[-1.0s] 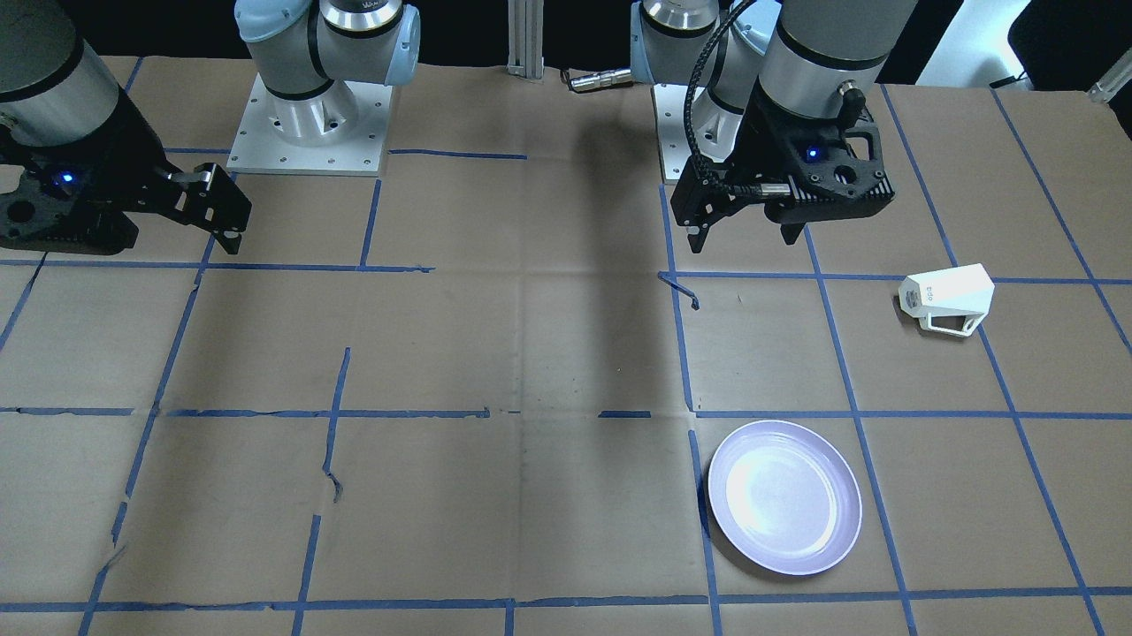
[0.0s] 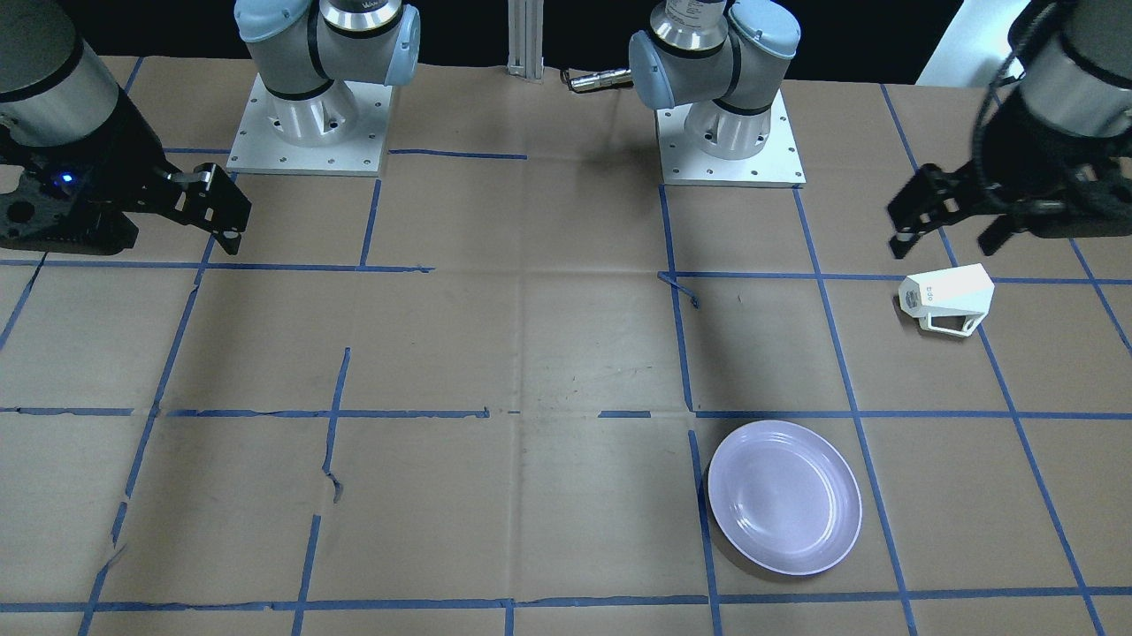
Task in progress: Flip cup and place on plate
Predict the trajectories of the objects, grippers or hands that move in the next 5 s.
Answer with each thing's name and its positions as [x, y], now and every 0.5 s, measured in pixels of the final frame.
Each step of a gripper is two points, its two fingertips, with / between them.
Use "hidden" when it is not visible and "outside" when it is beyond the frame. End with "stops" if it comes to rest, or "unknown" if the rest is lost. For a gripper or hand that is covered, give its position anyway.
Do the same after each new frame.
white angular cup: [946, 297] [946, 297] [946, 297] [946, 297] [946, 297] [946, 297] [946, 297] [962, 288] [983, 277] [996, 286] [1005, 302]
robot's left gripper: [972, 251]/[890, 255] outside/[1083, 205] outside/[1130, 166] [1130, 218]/[1091, 197] [1048, 265]/[1041, 235] [988, 281]/[1001, 248] [961, 287]/[985, 255] [961, 278]/[968, 267] [989, 258]/[990, 257] [1042, 213]/[1044, 211] [1029, 253]/[1030, 252]

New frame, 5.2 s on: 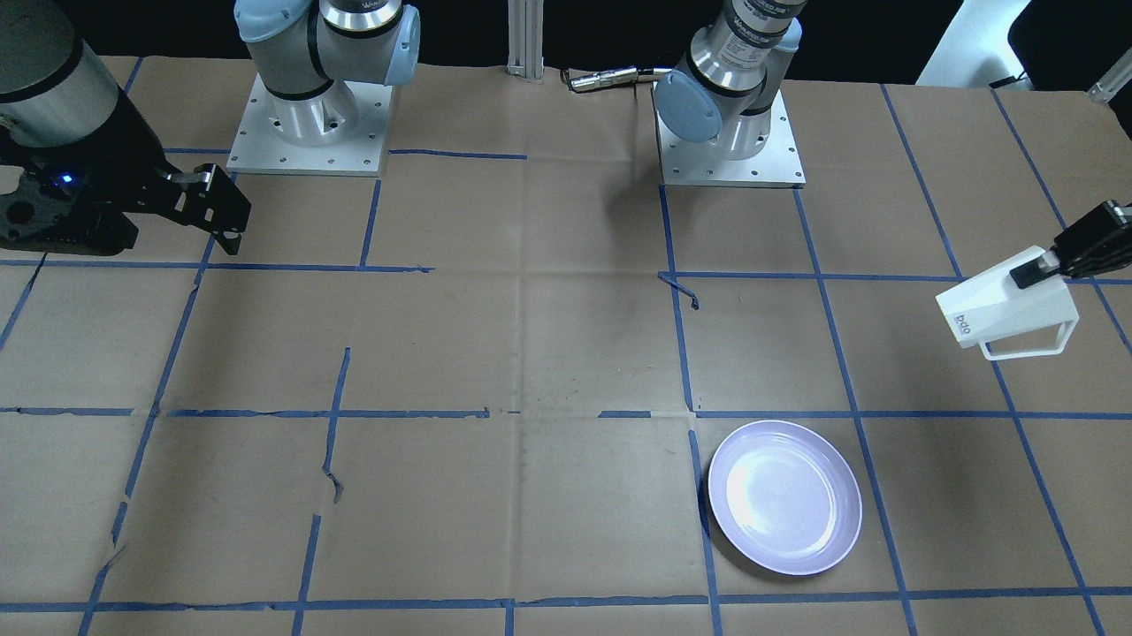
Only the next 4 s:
white angular cup: [1008, 307] [916, 389] [849, 449] hidden hidden hidden [801, 461] stops
robot's left gripper: [1009, 286]/[1009, 285] [882, 388]/[880, 388] [799, 429]/[796, 428] [768, 461]/[765, 461] [769, 457]/[766, 456] [784, 458]/[774, 457] [836, 435]/[769, 426] [817, 310]/[735, 311] [766, 226]/[683, 228]

